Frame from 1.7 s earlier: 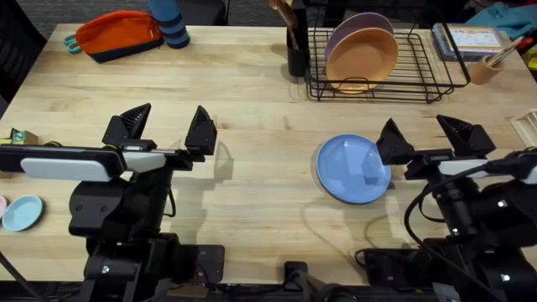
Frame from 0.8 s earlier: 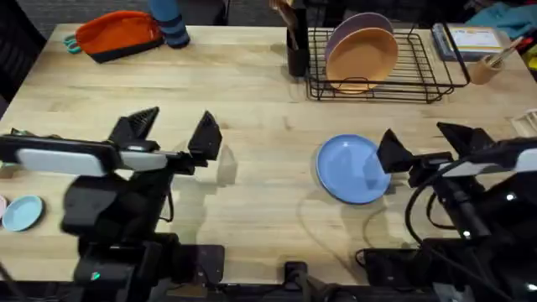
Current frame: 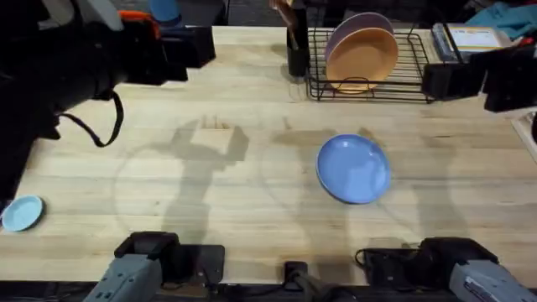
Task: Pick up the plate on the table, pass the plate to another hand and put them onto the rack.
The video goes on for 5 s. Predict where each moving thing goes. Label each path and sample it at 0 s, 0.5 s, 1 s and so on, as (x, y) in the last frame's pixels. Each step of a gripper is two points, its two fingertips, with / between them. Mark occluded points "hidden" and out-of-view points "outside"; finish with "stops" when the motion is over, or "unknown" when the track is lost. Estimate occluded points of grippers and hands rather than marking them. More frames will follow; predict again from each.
robot's left gripper: (144, 34)/(199, 35) (176, 84)/(221, 84) (213, 104)/(249, 100) (234, 101)/(269, 97) (293, 85)/(337, 93) (303, 113)/(345, 114) (302, 127)/(343, 132) (300, 148)/(337, 157) (297, 148)/(333, 157) (301, 148)/(326, 154) (318, 149)/(321, 150)
robot's right gripper: (432, 67)/(494, 58) (423, 106)/(479, 98) (423, 106)/(479, 98) (423, 102)/(480, 94) (423, 101)/(480, 93) (424, 101)/(480, 93) stops

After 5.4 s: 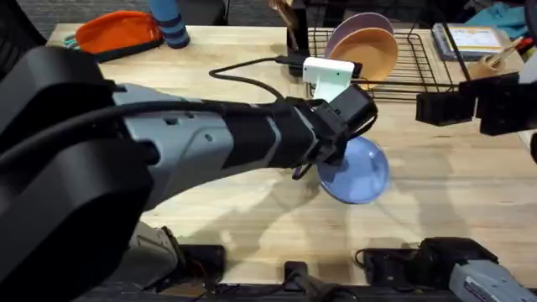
blue plate: (352, 169) (337, 136) (325, 102) (323, 85) (321, 84) (321, 84) (321, 84) (321, 84) (320, 84) (320, 85) (319, 91)
robot's left gripper: (323, 148)/(323, 148) (310, 116)/(310, 116) (288, 65)/(288, 65) (277, 66)/(277, 66) (278, 66)/(278, 66) (278, 66)/(278, 66) (278, 66)/(278, 66) (278, 66)/(278, 66) (278, 66)/(278, 66) (278, 66)/(278, 66) (261, 79)/(298, 51)
robot's right gripper: (424, 97)/(482, 89) (424, 96)/(482, 88) (424, 96)/(482, 88) (406, 86)/(453, 80) (392, 62)/(424, 71) (390, 61)/(420, 73) (372, 68)/(401, 84) (363, 72)/(390, 91) (345, 72)/(373, 89) (357, 83)/(358, 83) (358, 83)/(358, 83)

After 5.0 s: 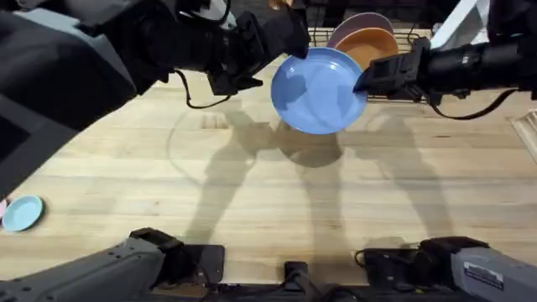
blue plate: (319, 91) (325, 79) (340, 54) (363, 26) (382, 0) (378, 0) (375, 0) (366, 0) (359, 7) (356, 14) (355, 19)
robot's left gripper: (261, 79)/(298, 51) (258, 74)/(294, 45) (229, 47)/(264, 8) (229, 47)/(264, 8) (229, 47)/(264, 8) (229, 47)/(264, 8) (229, 47)/(264, 8) (229, 48)/(264, 9) (229, 48)/(264, 9) (228, 55)/(263, 17) (228, 55)/(263, 17)
robot's right gripper: (358, 83)/(358, 83) (359, 76)/(359, 76) (382, 45)/(382, 46) outside outside outside outside outside outside outside outside

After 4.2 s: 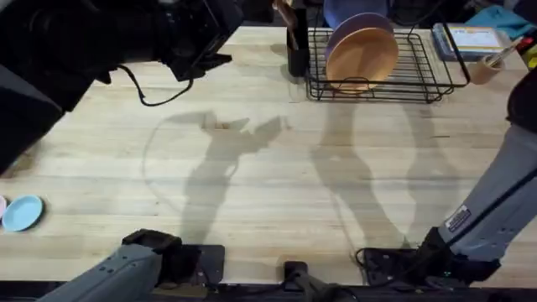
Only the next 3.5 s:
blue plate: (357, 11) (356, 16) (355, 21) (354, 24) stops
robot's left gripper: (228, 54)/(263, 15) (228, 55)/(263, 17) (228, 55)/(263, 17) (228, 55)/(263, 17) (228, 55)/(263, 17) (228, 55)/(263, 17) (229, 41)/(264, 0) (219, 31)/outside
robot's right gripper: outside outside outside (359, 11)/outside (359, 11)/outside outside outside outside

